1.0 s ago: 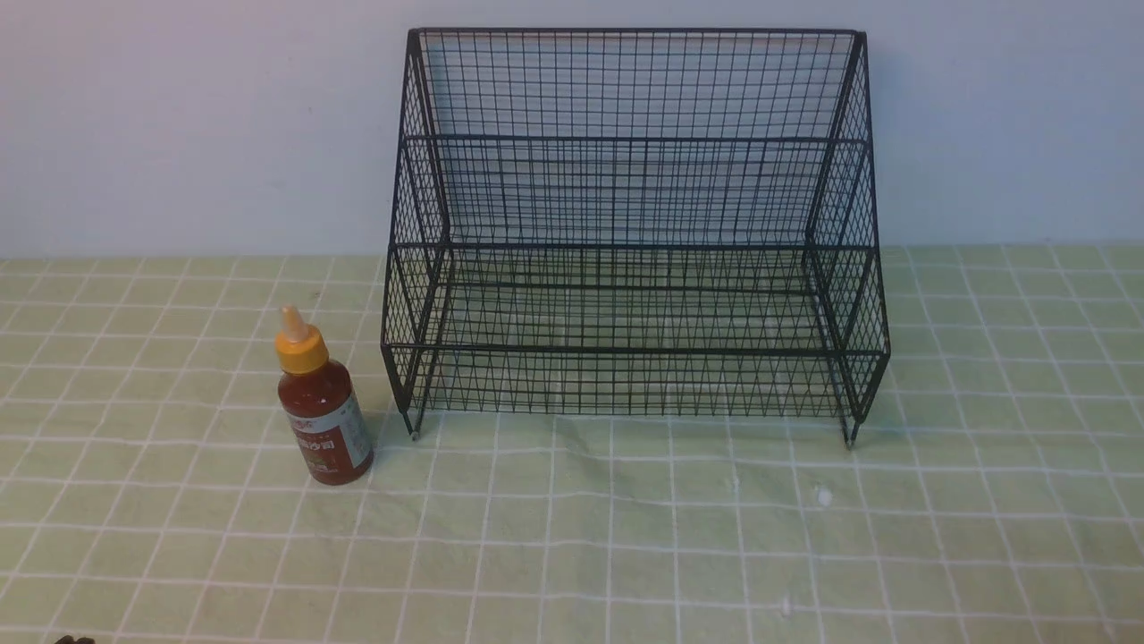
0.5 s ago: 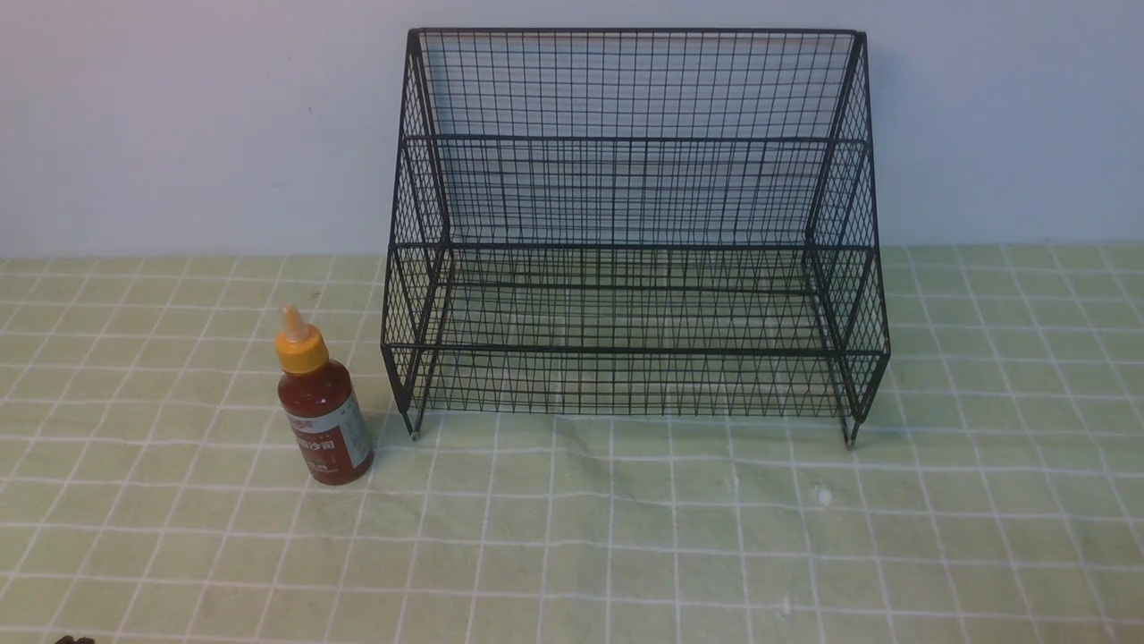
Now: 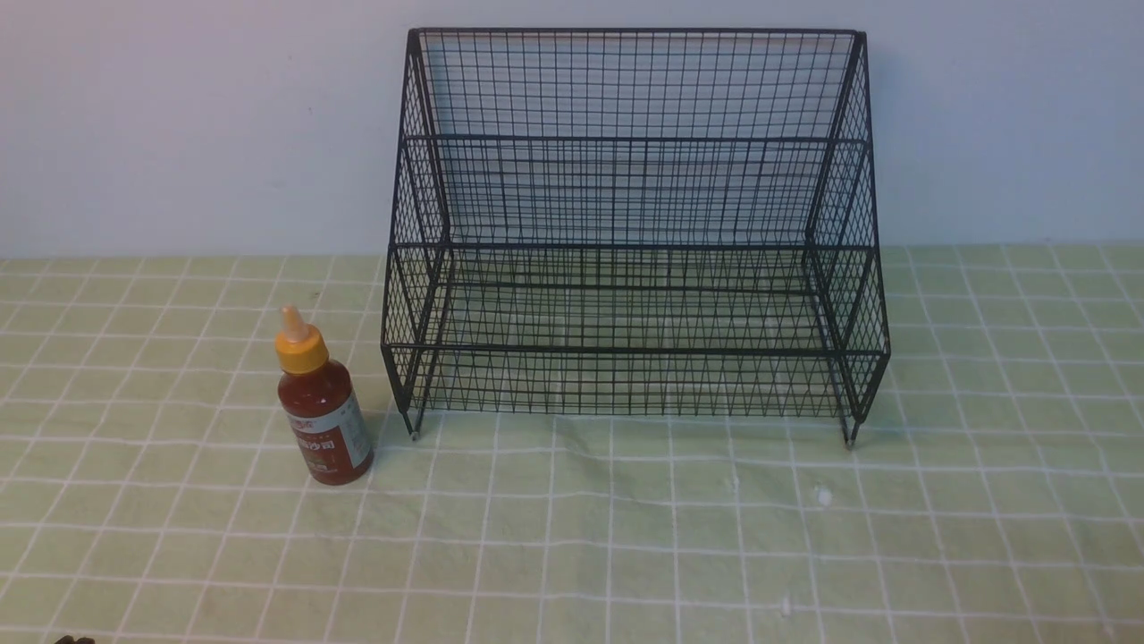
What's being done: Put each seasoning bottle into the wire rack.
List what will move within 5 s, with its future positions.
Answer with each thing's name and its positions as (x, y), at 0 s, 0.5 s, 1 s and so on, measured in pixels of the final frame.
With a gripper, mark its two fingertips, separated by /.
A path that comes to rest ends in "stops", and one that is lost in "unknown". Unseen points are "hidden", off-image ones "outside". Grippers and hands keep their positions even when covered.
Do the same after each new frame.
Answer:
red sauce bottle with yellow cap: (322, 408) (322, 408) (322, 408) (322, 408) (322, 408) (306, 404) (307, 190) (449, 240) (473, 304) (493, 318) (493, 318)
robot's left gripper: outside outside outside (210, 292)/(293, 306) (266, 304)/(330, 309) (295, 302)/(328, 306) (288, 48)/(330, 57) (462, 125)/(495, 134) (481, 201)/(513, 210) (380, 108)/(432, 126) outside

